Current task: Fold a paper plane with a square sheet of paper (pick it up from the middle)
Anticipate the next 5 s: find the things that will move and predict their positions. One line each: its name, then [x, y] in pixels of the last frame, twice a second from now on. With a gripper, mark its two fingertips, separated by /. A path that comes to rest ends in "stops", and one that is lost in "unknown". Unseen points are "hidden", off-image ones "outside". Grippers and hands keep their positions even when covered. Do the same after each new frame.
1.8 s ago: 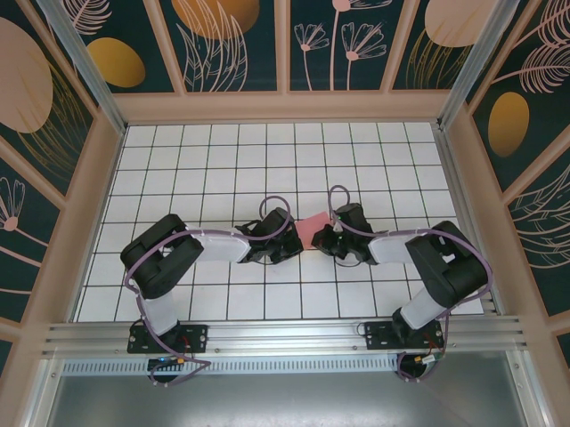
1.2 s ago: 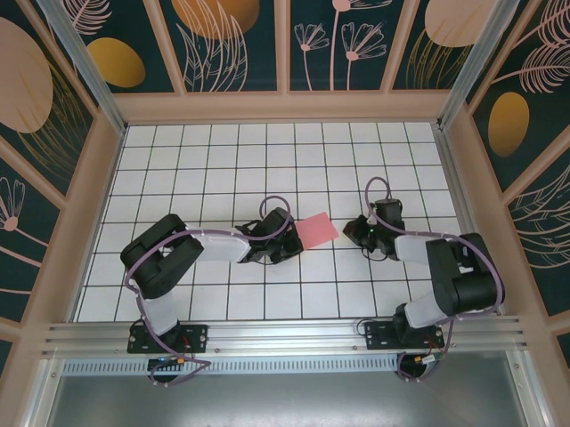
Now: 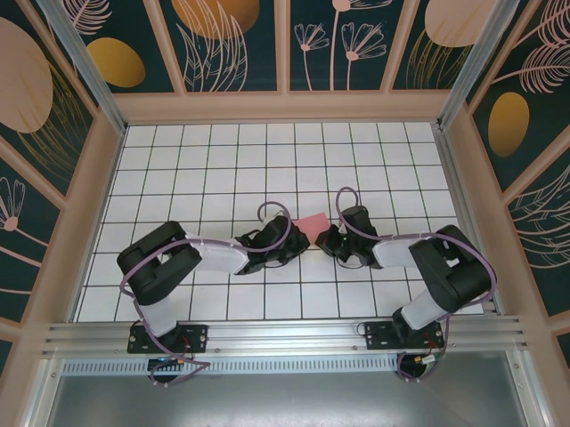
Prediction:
robot's left gripper: [306, 242]/[307, 241] [303, 242]/[303, 241] [299, 245]/[299, 245] [286, 250]/[287, 249] [277, 253]/[277, 252] [263, 254]/[264, 253] [261, 222]/[272, 215] [239, 217]/[258, 207] [208, 219]/[233, 203] [201, 221]/[226, 204] [215, 221]/[238, 205]
robot's right gripper: [316, 242]/[316, 243] [316, 237]/[316, 237] [315, 239]/[315, 239] [317, 239]/[317, 239] [318, 238]/[318, 239] [322, 236]/[323, 236] [312, 219]/[316, 221] [290, 221]/[294, 223] [274, 224]/[278, 224] [263, 239]/[266, 239] [288, 246]/[295, 245]

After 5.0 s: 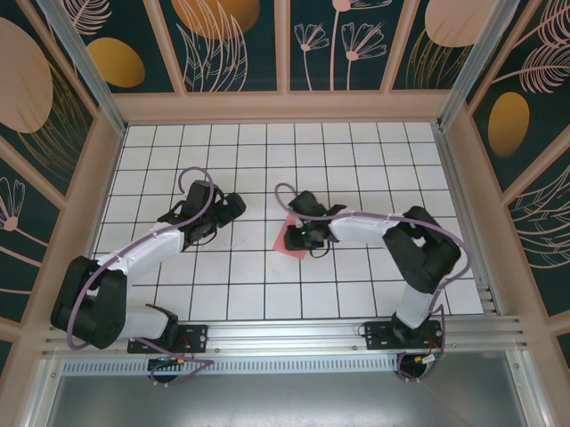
robot's left gripper: [216, 221]/[239, 205] [251, 229]/[269, 219] [277, 231]/[292, 224] [278, 232]/[295, 225] [279, 231]/[295, 224] [283, 230]/[294, 226] [284, 229]/[292, 226] [281, 225]/[291, 221] [272, 234]/[287, 230] [274, 240]/[289, 235] [278, 238]/[289, 235]
robot's right gripper: [289, 245]/[296, 245] [306, 220]/[316, 224] stops

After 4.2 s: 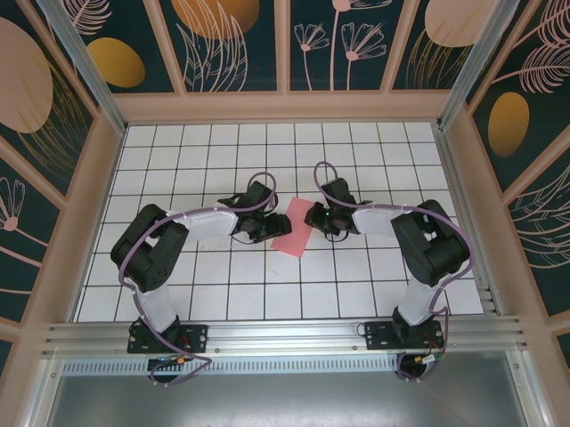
pink folded paper sheet: [297, 227] [297, 227] [297, 227] [282, 217] [270, 211] [267, 217] [278, 221] stops
robot's left gripper: [272, 236]/[288, 231] [277, 237]/[291, 233] [278, 240]/[286, 238] [270, 237]/[271, 237] [260, 233]/[261, 232] [266, 229]/[266, 228] [269, 236]/[270, 235] [273, 232]/[279, 228] [274, 230]/[282, 225] [262, 241]/[275, 233] [266, 244]/[281, 235]
robot's right gripper: [309, 220]/[314, 223] [309, 221]/[314, 223] [309, 221]/[313, 223] [305, 211]/[310, 213] [305, 212]/[310, 214] [304, 214]/[309, 216] [285, 229]/[287, 230] [287, 233]/[288, 233] [292, 228]/[295, 229] stops

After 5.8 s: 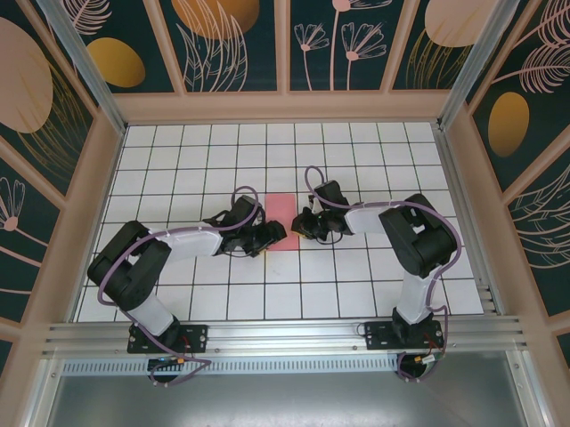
robot's left gripper: [269, 246]/[284, 237] [276, 238]/[289, 230] [281, 232]/[295, 223] [284, 229]/[298, 220] [284, 226]/[293, 221] [285, 227]/[291, 223] [286, 225]/[292, 222] [288, 225]/[293, 223] [289, 227]/[294, 225] stops
robot's right gripper: [292, 230]/[295, 231] [292, 230]/[295, 231] [302, 227]/[304, 229] [304, 225]/[309, 229] [302, 223]/[306, 226] [297, 219]/[301, 222] stops

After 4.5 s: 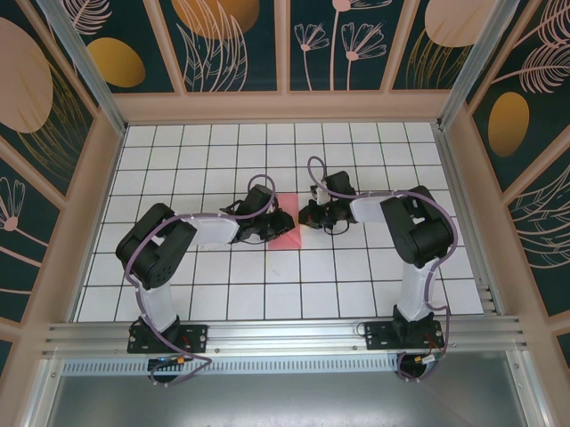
robot's right gripper: [298, 221]/[298, 222] [297, 221]/[298, 221] [297, 220]/[297, 221] [296, 220]/[297, 220] [298, 213]/[301, 214] [293, 235]/[294, 235] [296, 239]/[296, 239] stops

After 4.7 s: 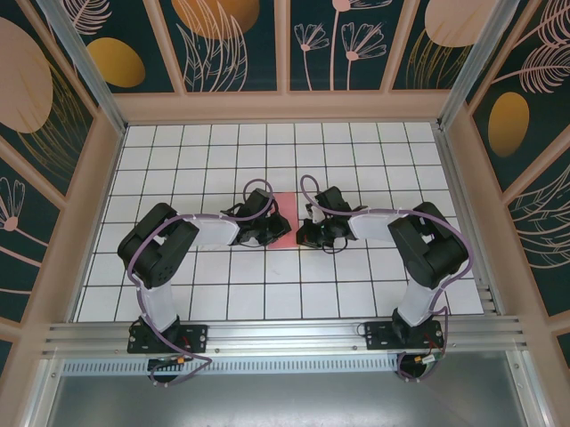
robot's left gripper: [285, 232]/[288, 230] [282, 230]/[285, 227] [270, 222]/[274, 220] [263, 209]/[266, 207] [280, 221]/[283, 220] stops
robot's right gripper: [297, 242]/[298, 242] [298, 243]/[298, 243] [298, 243]/[298, 243] [298, 243]/[298, 243] [297, 243]/[298, 243] [295, 241]/[296, 241] [287, 233]/[288, 233] [288, 235]/[288, 235] [291, 239]/[292, 239] [303, 247]/[304, 247] [297, 239]/[298, 239]

